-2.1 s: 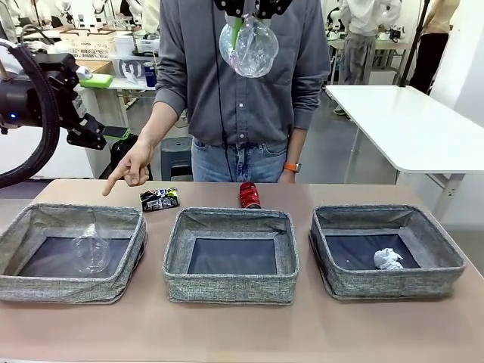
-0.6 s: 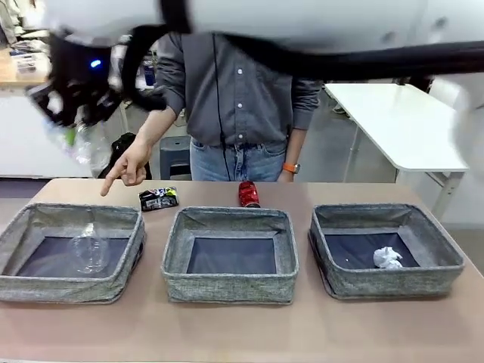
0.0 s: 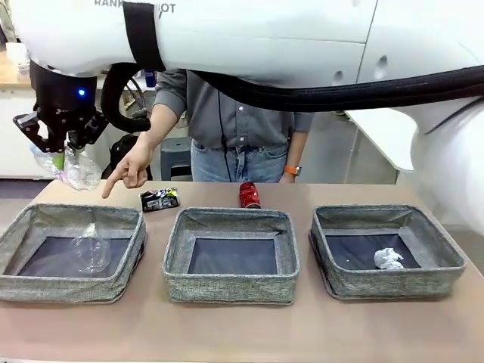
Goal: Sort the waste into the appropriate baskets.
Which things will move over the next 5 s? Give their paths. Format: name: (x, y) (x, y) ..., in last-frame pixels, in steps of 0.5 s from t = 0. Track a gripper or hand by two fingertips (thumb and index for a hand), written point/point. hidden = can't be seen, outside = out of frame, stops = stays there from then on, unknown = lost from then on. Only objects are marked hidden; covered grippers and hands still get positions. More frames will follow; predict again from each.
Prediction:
clear plastic bottle with pink label: (68, 166) (71, 204) (68, 216) (66, 227) (61, 238) (72, 262) stops
crushed clear plastic cup: (91, 250) (91, 250) (95, 250) (98, 249) (101, 248) stops
hand on the left: (133, 185)/(104, 197) (135, 185)/(106, 198) (133, 185)/(105, 199) (132, 185)/(104, 199) (135, 182)/(111, 194) (150, 168)/(141, 168) (176, 187)/(170, 195) (166, 186)/(161, 195) (168, 186)/(163, 195) (186, 186)/(181, 195) (192, 186)/(186, 195)
hand on the right: (278, 190)/(283, 200) (279, 190)/(284, 200) (278, 190)/(283, 200) (278, 190)/(282, 200) (276, 190)/(281, 200) (273, 190)/(278, 200) (259, 189)/(264, 200) (262, 189)/(266, 200) (263, 189)/(268, 200) (275, 190)/(280, 200) (280, 191)/(284, 201)
robot's left gripper: outside outside outside outside outside outside outside outside outside (71, 126)/(73, 178) (112, 112)/(121, 162)
robot's right gripper: (75, 164)/(65, 166) (78, 199)/(71, 204) (85, 183)/(55, 200) (80, 186)/(55, 199) (86, 180)/(49, 200) (85, 178)/(46, 196) (147, 162)/(109, 169) (202, 194)/(164, 199) (200, 186)/(163, 189) (253, 166)/(224, 143) (343, 196)/(350, 155)

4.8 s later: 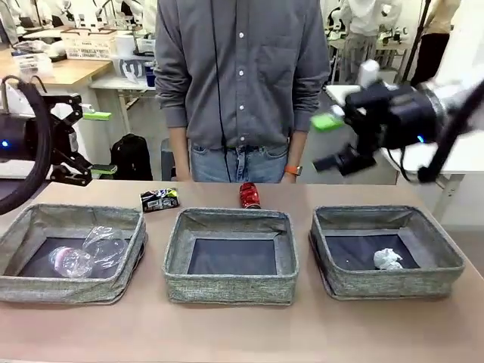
hand on the left: (191, 186)/(186, 195) (193, 186)/(187, 195) (193, 186)/(187, 195) (193, 185)/(187, 194) (199, 164)/(199, 174) (188, 160)/(167, 180) stops
robot's left gripper: (108, 118)/(113, 169) (114, 125)/(121, 173) (112, 116)/(122, 165) (112, 116)/(122, 165) (112, 116)/(122, 165) (112, 116)/(122, 165) (123, 130)/(125, 171) (169, 177)/(152, 181) (145, 195)/(136, 168) (138, 193)/(132, 162) (139, 192)/(135, 163)
robot's right gripper: (313, 168)/(313, 128) (347, 200)/(352, 160) stops

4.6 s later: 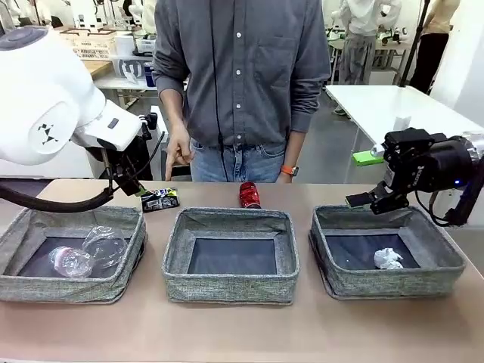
black and yellow soda can: (160, 199) (160, 199) (160, 199) (160, 199) (160, 199) (160, 199) (160, 199) (160, 199) (157, 200) (146, 184) (132, 171)
hand on the left: (188, 160)/(168, 181) (190, 160)/(171, 181) (191, 160)/(173, 181) (192, 161)/(175, 181) (194, 161)/(179, 181) (196, 162)/(181, 181) (197, 162)/(183, 182) (197, 162)/(183, 182) (197, 162)/(183, 182) (194, 168)/(183, 183) (184, 181)/(178, 189)
robot's left gripper: (141, 194)/(134, 164) (140, 186)/(137, 158) (132, 178)/(131, 157) (144, 190)/(144, 170) (155, 196)/(156, 177) (160, 206)/(161, 188) (161, 208)/(163, 195) (166, 206)/(167, 198) (163, 207)/(164, 201) (158, 191)/(158, 185) (133, 183)/(131, 176)

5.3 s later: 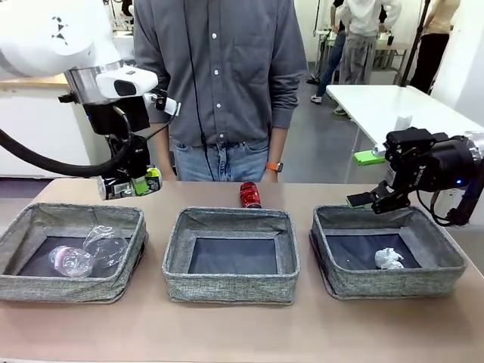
black and yellow soda can: (129, 184) (161, 181) (193, 179) (212, 141) (227, 93) (235, 73) (238, 71) (238, 71) (238, 71) (238, 71) (236, 109)
hand on the left: (175, 185)/(170, 194) (175, 186)/(170, 194) (175, 186)/(170, 195) (185, 186)/(179, 195) (196, 187)/(191, 196) (200, 187)/(194, 196) (198, 187)/(192, 196) (203, 183)/(196, 193) (228, 156)/(216, 169) (233, 173)/(219, 196) (233, 173)/(219, 195)
hand on the right: (260, 188)/(265, 199) (263, 188)/(267, 199) (265, 188)/(269, 199) (271, 189)/(276, 199) (279, 190)/(284, 200) stops
robot's left gripper: (144, 193)/(137, 186) (143, 190)/(138, 183) (215, 175)/(199, 171) (267, 147)/(245, 148) (266, 91)/(242, 93) (266, 63)/(239, 66) (268, 75)/(242, 78) (269, 74)/(243, 77) (269, 74)/(243, 77) (269, 74)/(243, 77) (267, 83)/(242, 85)

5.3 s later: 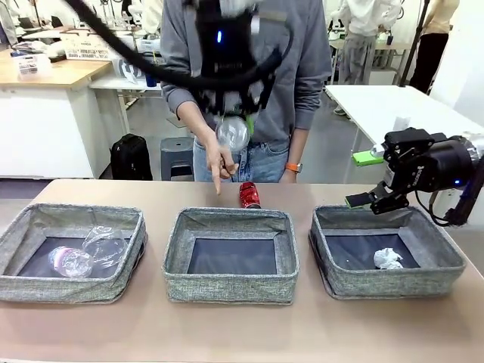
black and yellow soda can: (234, 132) (228, 177) (221, 223) (221, 243) (223, 256) stops
hand on the left: (233, 172)/(219, 194) (232, 173)/(218, 194) (230, 173)/(217, 194) (219, 177)/(209, 193) (206, 182)/(199, 193) (193, 183)/(186, 193) (179, 184)/(173, 194) (173, 185)/(167, 194) (171, 185)/(166, 194) (182, 185)/(177, 194) (187, 185)/(181, 194)
hand on the right: (279, 188)/(284, 199) (279, 189)/(283, 200) (278, 190)/(283, 200) (278, 190)/(282, 200) (277, 190)/(281, 200) (270, 188)/(274, 199) (262, 186)/(267, 197) (259, 186)/(264, 197) (259, 187)/(263, 198) (257, 171)/(254, 179) (249, 151)/(257, 173)
robot's left gripper: (257, 135)/(236, 136) (240, 207)/(222, 207) (234, 233)/(218, 234) (243, 229)/(216, 228) (248, 228)/(208, 228) (269, 190)/(228, 199) (199, 85)/(181, 131) (114, 142)/(129, 189) (105, 105)/(126, 154) (110, 110)/(129, 158) (110, 110)/(129, 158)

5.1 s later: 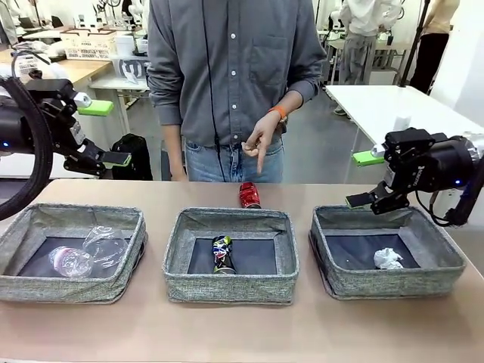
hand on the right: (247, 147)/(259, 173) (237, 147)/(250, 173) stops
robot's right gripper: (347, 202)/(353, 160) (347, 202)/(353, 160) (343, 202)/(346, 161) (281, 164)/(257, 137) (289, 185)/(255, 178) (290, 185)/(256, 180) (282, 177)/(248, 175) (271, 173)/(241, 171) (265, 185)/(236, 184) (268, 193)/(239, 191) (266, 199)/(238, 197)

